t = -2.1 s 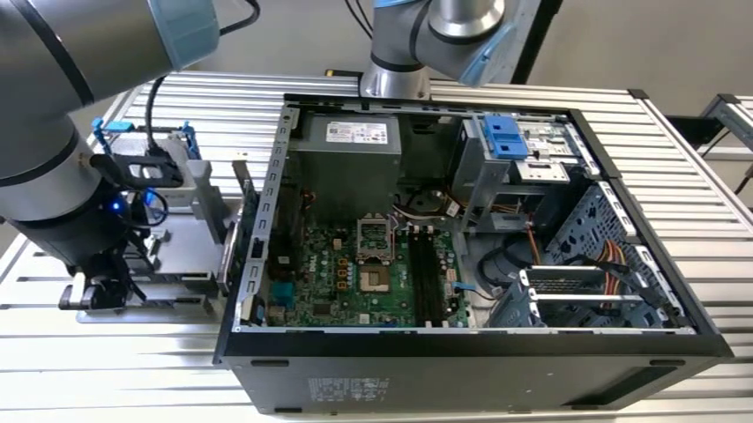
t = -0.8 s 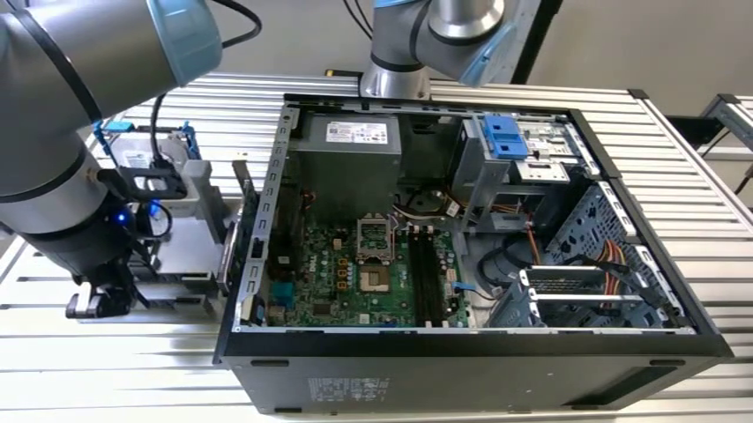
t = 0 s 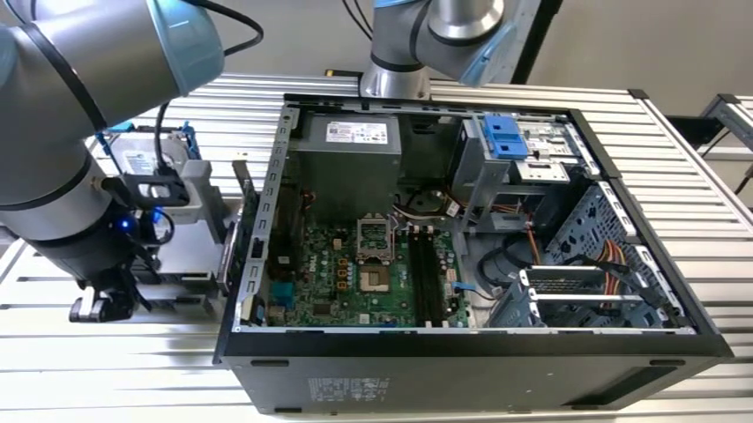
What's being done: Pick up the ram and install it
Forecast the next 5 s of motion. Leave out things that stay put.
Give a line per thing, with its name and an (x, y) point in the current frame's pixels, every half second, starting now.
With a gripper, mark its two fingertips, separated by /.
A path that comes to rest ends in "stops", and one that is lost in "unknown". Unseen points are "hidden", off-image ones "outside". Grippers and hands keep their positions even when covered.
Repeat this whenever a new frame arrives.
gripper: (153, 260)/(129, 328) (153, 262)/(129, 329) (153, 263)/(129, 331) (154, 266)/(131, 333) (155, 267)/(132, 334) (155, 268)/(132, 334) (155, 268)/(132, 334) (155, 268)/(133, 335) (149, 304)/(149, 304) stops

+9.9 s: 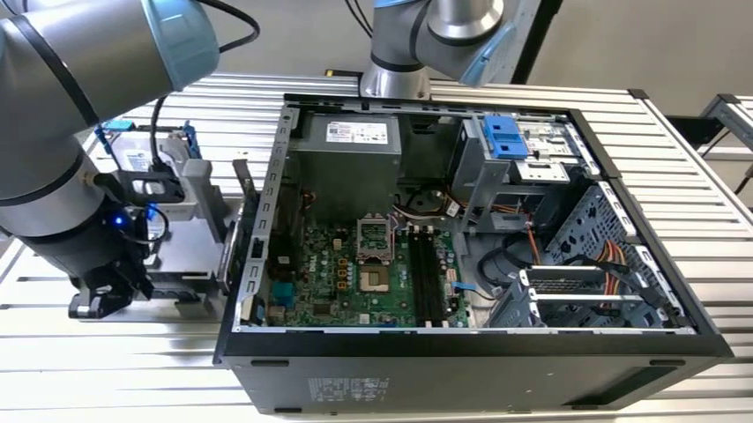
RAM stick: (142, 294) (140, 291) (139, 288) (137, 286) (136, 284) (135, 283) (133, 281) (132, 279) (131, 278) stops
gripper: (142, 295)/(142, 295) (140, 293)/(140, 293) (138, 290)/(138, 290) (136, 288)/(136, 288) (135, 286)/(135, 286) (133, 284)/(133, 284) (132, 283)/(132, 283) (131, 281)/(131, 281) (129, 279)/(129, 279) stops

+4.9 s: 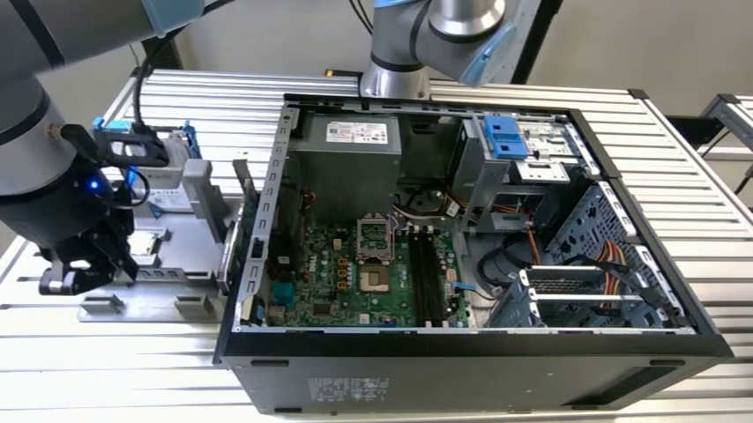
RAM stick: (128, 274) (127, 272) (125, 271) (124, 268) (122, 266) (121, 264) (120, 262) (119, 259) (118, 257) stops
gripper: (126, 275)/(126, 275) (125, 273)/(125, 273) (123, 271)/(123, 271) (122, 269)/(122, 269) (120, 267)/(120, 267) (119, 265)/(119, 265) (117, 263)/(117, 263) (115, 260)/(115, 260) (113, 258)/(113, 258) stops

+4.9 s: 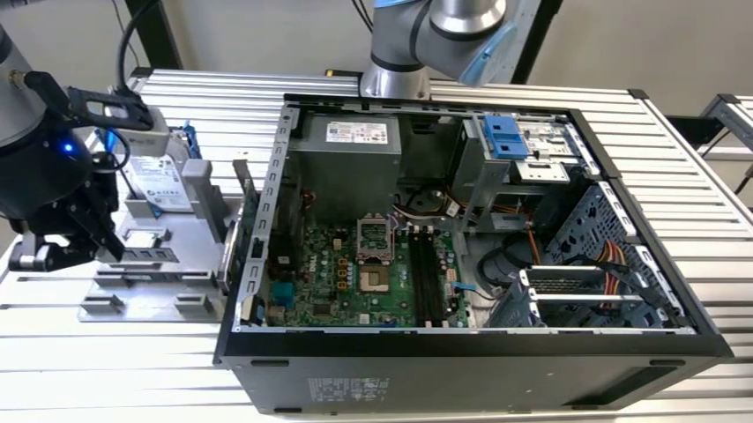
RAM stick: (115, 254) (114, 252) (113, 249) (111, 247) (111, 246) (110, 244) (109, 242) (108, 240) (106, 238) stops
gripper: (111, 255)/(111, 255) (110, 253)/(110, 253) (108, 250)/(108, 250) (106, 248)/(106, 248) (105, 246)/(105, 246) (103, 244)/(103, 244) (102, 242)/(102, 242) (101, 241)/(101, 241) (99, 238)/(99, 238) stops

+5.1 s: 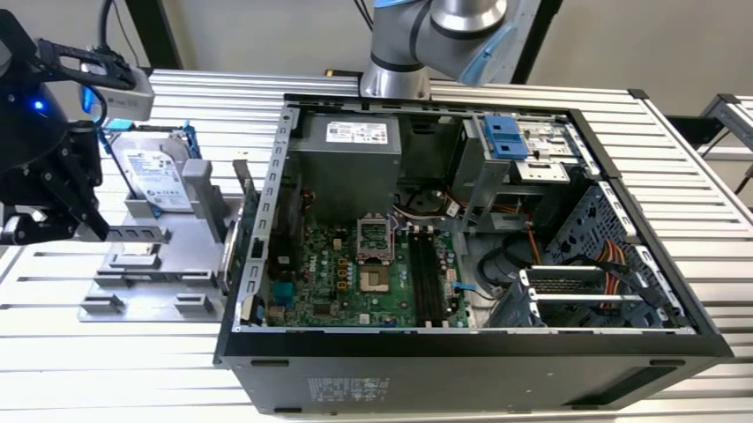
RAM stick: (104, 234) (102, 232) (101, 230) (99, 228) (98, 225) (97, 223) (96, 221) (94, 219) (92, 215) (90, 211) (88, 207)
gripper: (96, 235)/(96, 235) (94, 233)/(94, 233) (93, 231)/(93, 231) (91, 228)/(91, 228) (89, 226)/(89, 226) (88, 224)/(88, 224) (86, 222)/(86, 222) (85, 220)/(85, 220) (82, 217)/(82, 217) (79, 212)/(79, 212) (75, 208)/(75, 208)

